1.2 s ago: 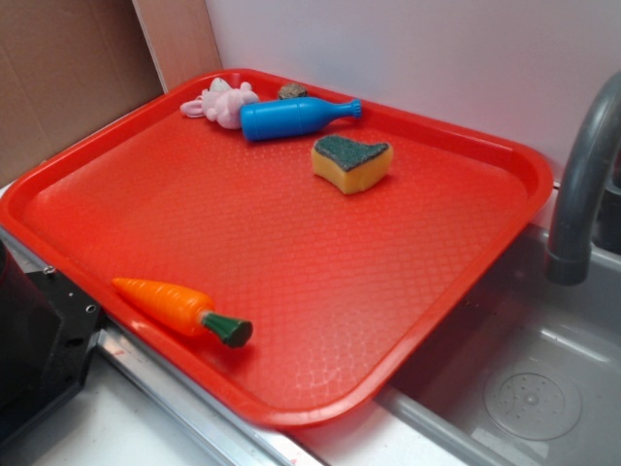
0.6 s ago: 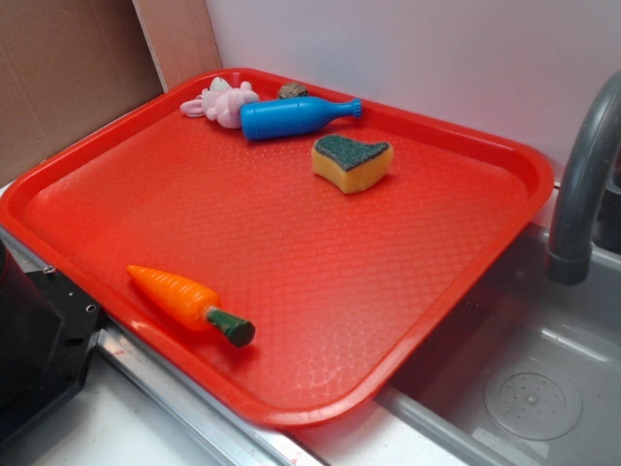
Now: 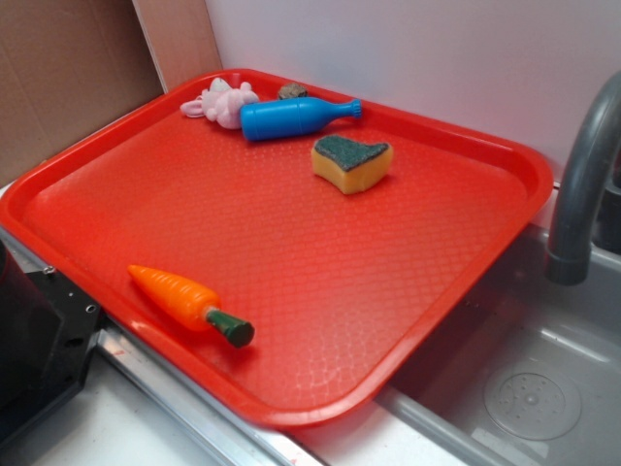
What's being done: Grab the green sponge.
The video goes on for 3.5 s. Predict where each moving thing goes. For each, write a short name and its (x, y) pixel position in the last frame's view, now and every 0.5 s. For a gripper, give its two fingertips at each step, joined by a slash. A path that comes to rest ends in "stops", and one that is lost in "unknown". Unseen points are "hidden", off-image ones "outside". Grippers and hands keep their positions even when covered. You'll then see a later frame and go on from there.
green and yellow sponge: (351, 163) (351, 163) (351, 163) (351, 163) (356, 158) (355, 158) (263, 108) (173, 58)
robot's right gripper: outside (169, 2)/outside (251, 71)/(338, 51) (271, 106)/(349, 82) (295, 158)/(369, 138) (326, 164)/(395, 147) (327, 145)/(368, 142) (145, 35)/(164, 38)

